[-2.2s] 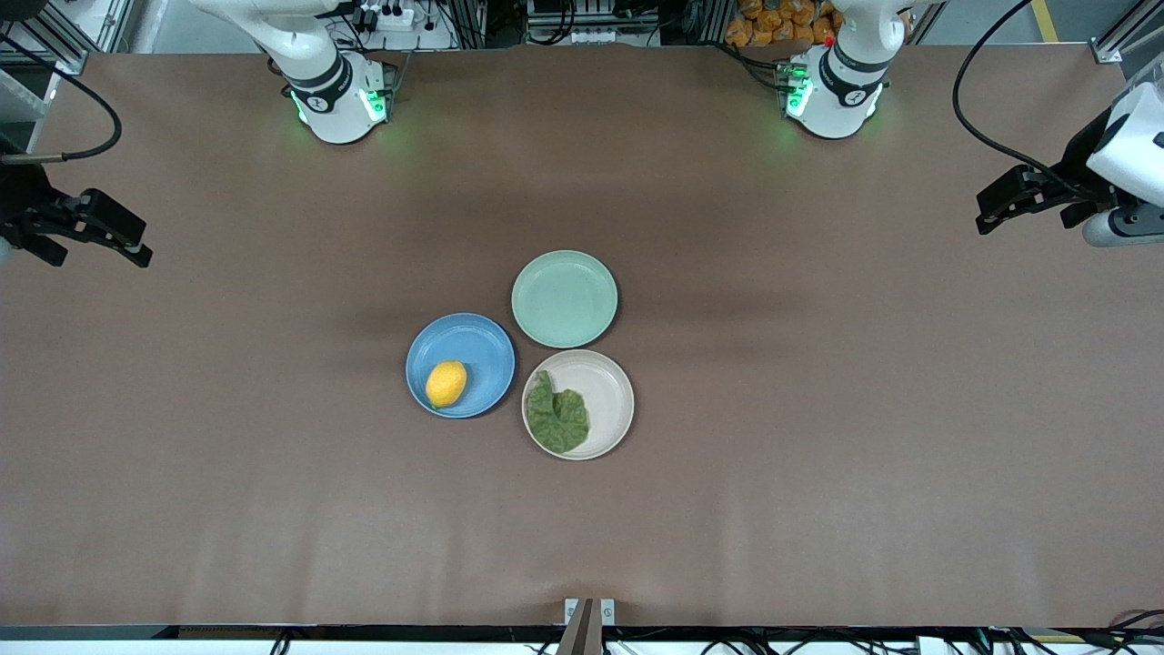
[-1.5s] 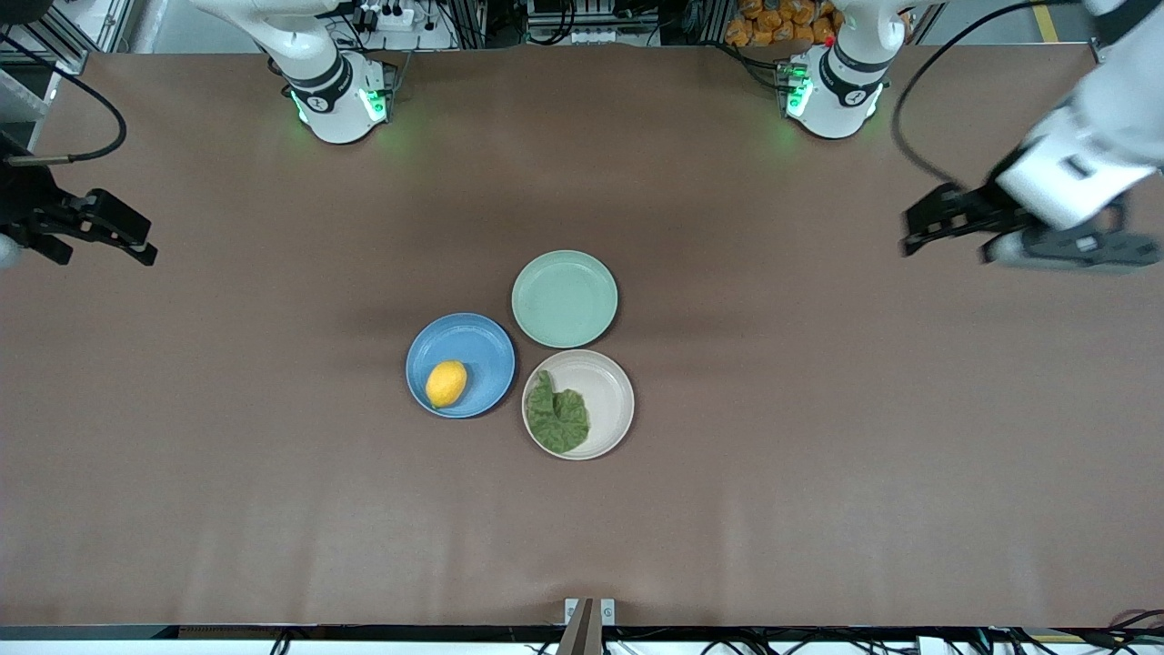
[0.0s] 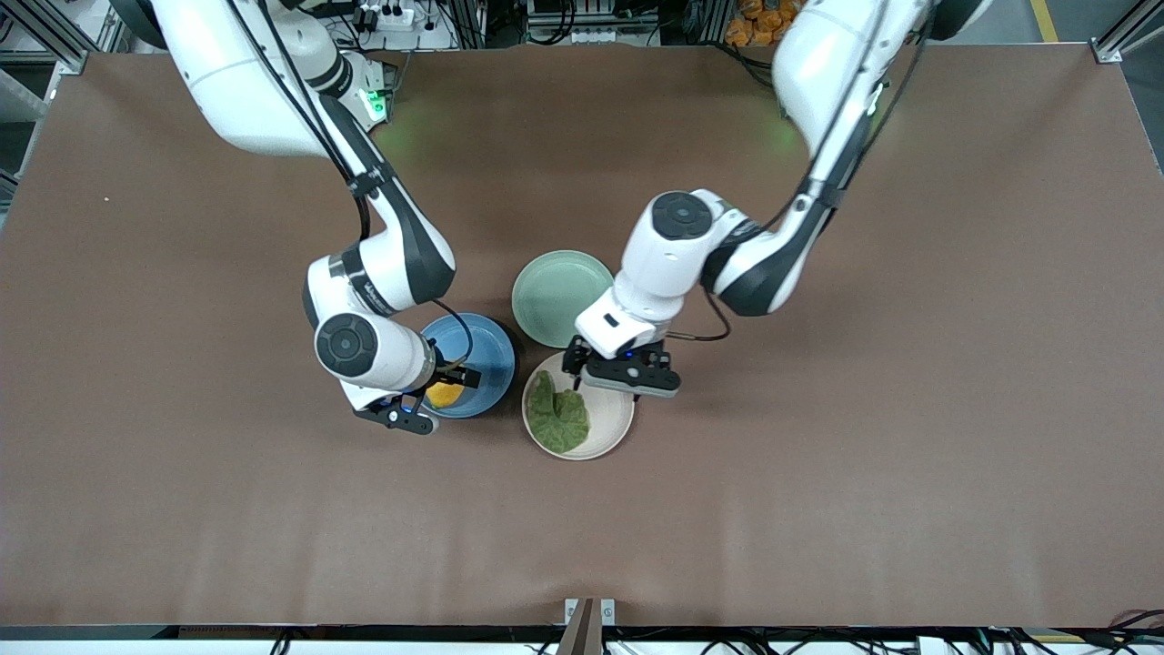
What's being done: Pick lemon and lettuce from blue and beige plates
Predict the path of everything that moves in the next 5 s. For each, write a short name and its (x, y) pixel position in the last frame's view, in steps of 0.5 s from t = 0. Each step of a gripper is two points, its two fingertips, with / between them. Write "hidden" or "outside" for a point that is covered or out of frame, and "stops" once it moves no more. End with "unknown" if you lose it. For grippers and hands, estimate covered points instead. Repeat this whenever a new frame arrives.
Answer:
yellow lemon: (446, 384) (446, 384) (446, 384) (434, 383) (383, 378) (321, 372) (292, 367) (306, 362) stops
robot's left gripper: (577, 386)/(632, 396) (546, 396)/(595, 405) (546, 405)/(591, 414) (543, 399)/(585, 409) (544, 400)/(586, 409) (542, 399)/(584, 409) (538, 400)/(580, 410) (541, 400)/(580, 409) (553, 407)/(567, 410) (559, 408)/(560, 409) (563, 408)/(565, 408)
robot's right gripper: (420, 366)/(468, 378) (424, 369)/(469, 383) (439, 369)/(470, 380) (439, 369)/(468, 379) (373, 362)/(404, 371) (307, 358)/(337, 359) (284, 355)/(311, 352) (287, 352)/(321, 348) (253, 347)/(294, 339) (190, 336)/(238, 329) (157, 302)/(215, 300)

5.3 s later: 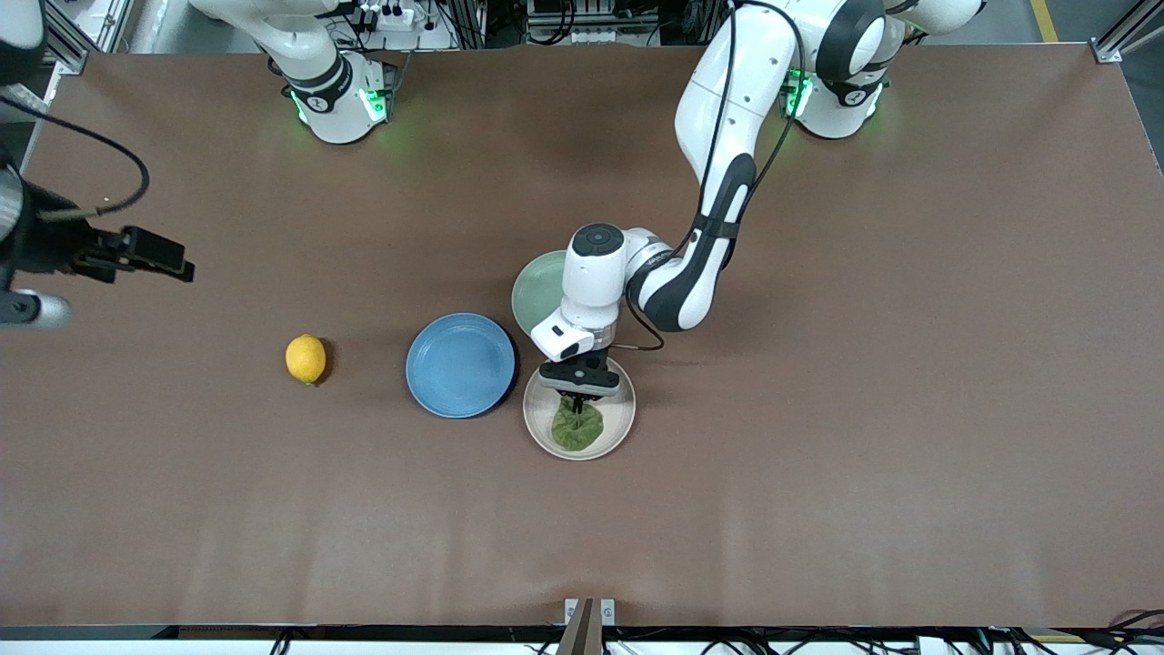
green lettuce leaf: (577, 422) (582, 417) (684, 416) (774, 400) (858, 386) (857, 395) stops
robot's left gripper: (575, 409)/(576, 409) (572, 403)/(574, 403) (677, 397)/(679, 397) (856, 372)/(858, 372) (851, 389)/(860, 388) (833, 395)/(884, 389) (910, 311)/(986, 300) (990, 272)/(1069, 256) (1026, 268)/(1106, 253) stops
robot's right gripper: (118, 275)/(190, 273) (104, 267)/(177, 268) (90, 270)/(167, 273) (92, 271)/(169, 274) (96, 272)/(174, 274) (95, 272)/(173, 274) (100, 279)/(176, 280) (103, 271)/(177, 273) (103, 264)/(176, 266) stops

